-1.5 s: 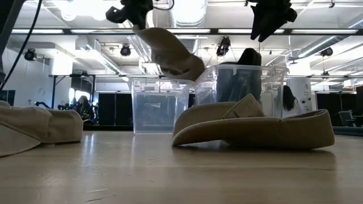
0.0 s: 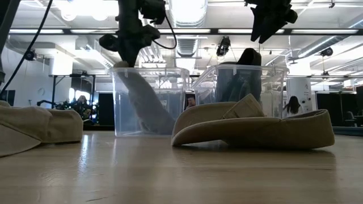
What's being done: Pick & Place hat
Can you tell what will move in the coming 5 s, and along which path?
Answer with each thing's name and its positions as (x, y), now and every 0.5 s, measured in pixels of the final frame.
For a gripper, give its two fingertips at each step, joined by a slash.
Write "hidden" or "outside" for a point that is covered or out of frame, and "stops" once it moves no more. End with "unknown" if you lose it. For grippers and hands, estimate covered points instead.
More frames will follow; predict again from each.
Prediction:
tan visor hat: (31, 128) (31, 128) (31, 128) (31, 128) (38, 129) (69, 131) (85, 129) (87, 130) (91, 130) (91, 130) (88, 127)
robot's left gripper: (128, 68)/(130, 68) (132, 44)/(138, 41) (74, 16)/(65, 7) outside outside (76, 94)/(83, 84) (69, 84)/(74, 79) (36, 128)/(40, 119) (45, 116)/(47, 100) (12, 140)/(9, 128) (20, 149)/(17, 135)
robot's right gripper: (252, 42)/(259, 44) (252, 42)/(259, 44) (253, 44)/(259, 45) (253, 47)/(259, 48) (249, 47)/(256, 49) (249, 46)/(256, 49) (262, 32)/(267, 44) (203, 14)/(217, 43) (159, 78)/(185, 105) (168, 78)/(195, 103) (170, 118)/(197, 137)

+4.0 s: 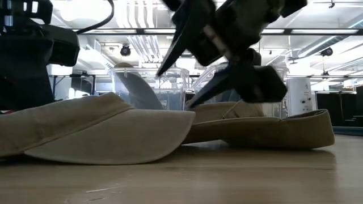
tan visor hat: (144, 101) (144, 101) (144, 101) (144, 101) (144, 101) (145, 101) (145, 102) (150, 103) (158, 104) stops
tan visor hat: (91, 130) (91, 130) (88, 127) (75, 113) (88, 98) (117, 86) (146, 74) (166, 73) (171, 88) (171, 99) (172, 98)
clear plastic bin: (149, 102) (149, 102) (149, 102) (149, 102) (149, 102) (149, 102) (150, 102) (156, 102) (166, 102) stops
robot's left gripper: (45, 116)/(47, 100) (12, 140)/(9, 128) (20, 149)/(17, 135) (26, 144)/(25, 129) (65, 55)/(64, 34) outside outside outside outside stops
robot's right gripper: (159, 78)/(185, 105) (168, 78)/(195, 103) (170, 118)/(197, 137) (114, 49)/(134, 79) (133, 32)/(133, 33) outside (187, 40)/(187, 40) (187, 41)/(187, 41) (171, 72)/(171, 72) (162, 90)/(166, 91) (158, 59)/(167, 62)

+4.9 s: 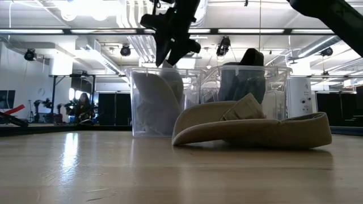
tan visor hat: (171, 97) (176, 100) (182, 102) (183, 102) (183, 102) (183, 102) (183, 106) stops
tan visor hat: (251, 125) (251, 125) (251, 125) (247, 123) (242, 120) (185, 38) (168, 74) (163, 95) (161, 95) stops
robot's left gripper: outside outside outside (92, 14)/outside (93, 12)/outside (89, 11)/outside (90, 11)/outside (91, 11)/outside (91, 10)/outside outside (116, 9)/outside
robot's right gripper: (159, 65)/(167, 68) (166, 30)/(170, 38) (231, 75)/(219, 76) (222, 131)/(216, 124) (211, 135)/(212, 133) outside (168, 43)/(168, 43) (154, 77)/(154, 77) (166, 63)/(172, 65) outside (273, 1)/(275, 8)

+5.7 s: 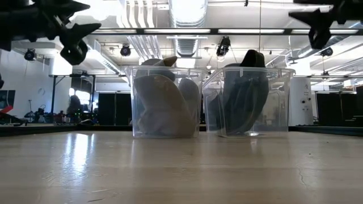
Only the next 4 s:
robot's left gripper: (97, 22)/(89, 6) (94, 64)/(90, 52) (88, 60)/(82, 48) (90, 56)/(83, 49) stops
robot's right gripper: (293, 1)/(289, 12) (294, 43)/(290, 51) (292, 48)/(288, 56) (292, 48)/(288, 55) (292, 48)/(289, 55) (292, 48)/(288, 55) (314, 20)/(303, 28) (298, 39)/(291, 45) (297, 45)/(290, 51)

